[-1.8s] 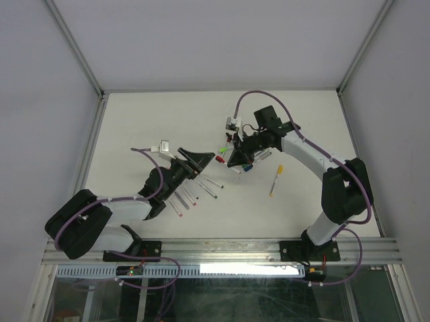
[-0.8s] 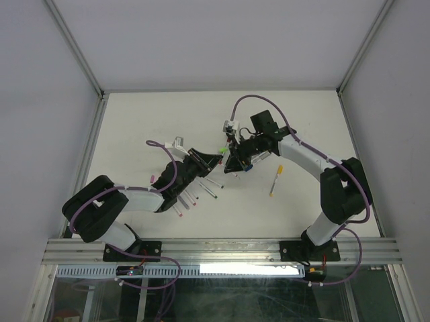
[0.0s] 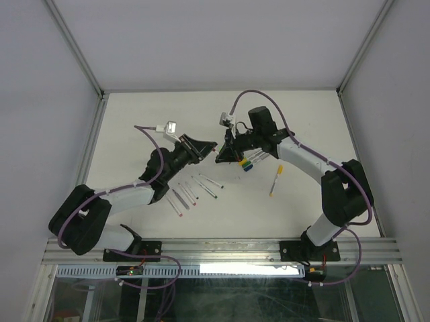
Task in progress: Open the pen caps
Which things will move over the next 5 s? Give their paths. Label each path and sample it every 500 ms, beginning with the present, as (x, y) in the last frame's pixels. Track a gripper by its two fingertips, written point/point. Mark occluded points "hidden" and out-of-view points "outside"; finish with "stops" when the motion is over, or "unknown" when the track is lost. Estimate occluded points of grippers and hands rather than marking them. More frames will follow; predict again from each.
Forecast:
white pen with red tip: (223, 155) (229, 166) (226, 173) (221, 178) stops
red pen cap: (214, 148) (177, 126) (175, 138) (181, 154) (188, 159) (200, 157) (209, 153) (207, 155) stops
robot's left gripper: (213, 141)/(213, 141) (163, 108)/(164, 107) (177, 141)/(178, 141) (181, 151)/(182, 150) (186, 155)/(187, 154) (199, 155)/(200, 154) (211, 150)/(213, 149) (205, 158)/(207, 157) (203, 159)/(206, 157) (202, 158)/(206, 156) (196, 151)/(206, 148)
robot's right gripper: (217, 161)/(217, 160) (224, 172)/(224, 172) (223, 178)/(223, 178) (219, 179)/(221, 178) (218, 179)/(222, 176) (222, 168)/(225, 165) (231, 159)/(235, 156) (234, 157)/(237, 154) (235, 156)/(238, 153) (236, 155)/(240, 152) (237, 158)/(237, 146)

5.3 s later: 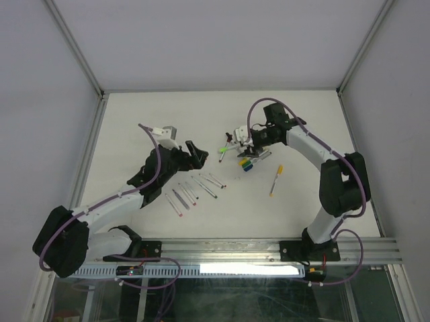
white pen with light green tip: (232, 147) (232, 147) (231, 148) (230, 149) (228, 150) (227, 153) (229, 161) (228, 163) (228, 166) (224, 161) (213, 150)
light green pen cap: (222, 150) (222, 150) (222, 150) (220, 152) (218, 149) (216, 148) (219, 154) (218, 156) (218, 158) (215, 153) (204, 142)
robot's left gripper: (189, 153)/(207, 153) (187, 153)/(205, 155) (185, 155)/(202, 158) (185, 155)/(202, 158) (185, 156)/(199, 159) (198, 156)/(203, 156) (210, 150)/(215, 147) (215, 149)/(218, 148) (218, 150)/(219, 150) (214, 147)/(215, 147) (202, 132)/(202, 132)
robot's right gripper: (237, 156)/(234, 144) (233, 156)/(230, 148) (233, 152)/(231, 147) (231, 150)/(230, 149) (228, 152)/(228, 151) (228, 162)/(228, 161) (226, 162)/(227, 162) (224, 164)/(224, 164) (223, 166)/(223, 166) (221, 166)/(221, 165) (211, 152)/(211, 152)

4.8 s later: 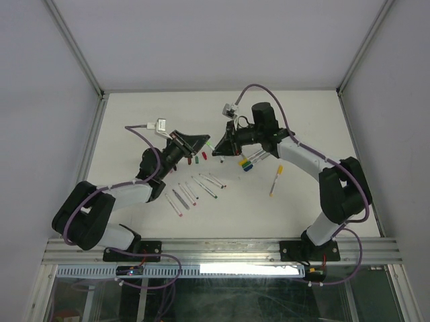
white pen with light green tip: (216, 152) (208, 147) (220, 177) (228, 170) (230, 175) (226, 178) (223, 182) stops
light green pen cap: (208, 143) (198, 140) (146, 99) (179, 122) (206, 139) (209, 145) (212, 151) stops
robot's left gripper: (205, 133)/(206, 133) (194, 131)/(195, 130) (140, 93)/(141, 92) (179, 117)/(180, 116) (206, 137)/(208, 135) (208, 146)/(210, 145) (211, 149)/(212, 147) (210, 151)/(213, 149) (210, 152)/(214, 149) (210, 150)/(214, 147) (208, 147)/(213, 143)
robot's right gripper: (213, 154)/(213, 154) (207, 150)/(208, 149) (217, 179)/(217, 178) (226, 170)/(227, 170) (228, 175)/(229, 175) (228, 176)/(230, 175) (230, 171)/(233, 169) (225, 150)/(231, 148) (223, 152)/(230, 150) stops

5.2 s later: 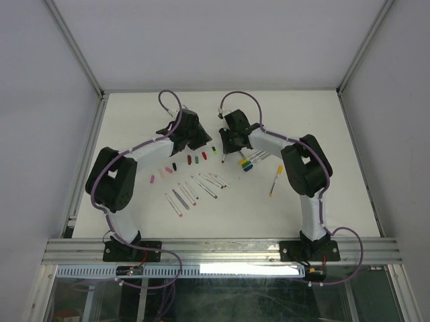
white pen with light green tip: (222, 182) (222, 182) (222, 182) (222, 182) (222, 182) (222, 182) (224, 183) (235, 184) stops
white pen with brown tip: (225, 152) (224, 152) (225, 155) (226, 156) (229, 157) (225, 155) (209, 165) (183, 151) (176, 146) stops
brown pen cap: hidden hidden (216, 142) (217, 144) (219, 145) (213, 144) (204, 154) (187, 161) (176, 159) stops
robot's left gripper: (206, 143)/(211, 139) (193, 141)/(202, 136) (193, 149)/(203, 147) (191, 154)/(203, 152) (196, 153)/(202, 149) (203, 151)/(207, 144) (211, 143)/(215, 135) (215, 143)/(217, 139) (198, 127)/(206, 123) (170, 140)/(180, 136) (172, 142)/(179, 141)

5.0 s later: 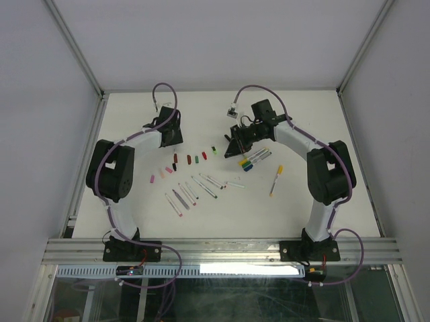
white pen with brown tip: (175, 145) (176, 145) (175, 136) (201, 132) (225, 156) (227, 163) (227, 166) (232, 169) (228, 164) (225, 164) (224, 165)
brown pen cap: (175, 158) (176, 158) (175, 149) (194, 148) (213, 169) (214, 173) (214, 173) (218, 172) (214, 158) (210, 154) (208, 153)
robot's left gripper: (172, 142)/(179, 141) (175, 145)/(177, 145) (175, 136)/(176, 135) (203, 132)/(204, 132) (227, 156)/(227, 156) (229, 161)/(230, 161) (231, 162)/(232, 163) (207, 140)/(215, 147) (197, 150)/(200, 150) (204, 152)/(208, 151) (211, 150)/(213, 150)
robot's right gripper: (225, 156)/(226, 156) (225, 156)/(226, 155) (225, 151)/(226, 151) (232, 158)/(232, 146) (236, 158)/(231, 145) (235, 164)/(232, 157) (232, 161)/(232, 161) (237, 169)/(236, 168) (232, 168)/(232, 168) (226, 171)/(226, 171) (224, 172)/(224, 172)

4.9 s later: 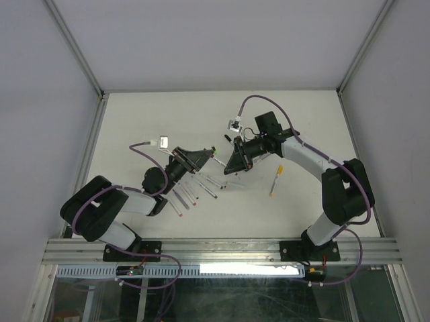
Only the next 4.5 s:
white pen with brown tip: (224, 165) (221, 163) (225, 165) (233, 167) (239, 173) (237, 178) stops
brown pen cap: (209, 154) (202, 147) (156, 106) (170, 132) (173, 138) (190, 149) (210, 148) (229, 147) (226, 150) (223, 153)
robot's left gripper: (210, 150)/(213, 150) (206, 144)/(206, 144) (154, 99)/(154, 98) (172, 129)/(172, 129) (174, 136)/(174, 135) (192, 146)/(192, 146) (213, 145)/(214, 144) (226, 147)/(229, 146) (221, 154)/(225, 153) (218, 147)/(225, 146)
robot's right gripper: (224, 172)/(224, 171) (223, 171)/(223, 171) (228, 173)/(228, 173) (239, 173)/(239, 172) (244, 180)/(246, 179) (243, 181)/(246, 177) (243, 168)/(247, 164) (252, 154)/(256, 151) (253, 152)/(257, 149) (252, 151)/(256, 147)

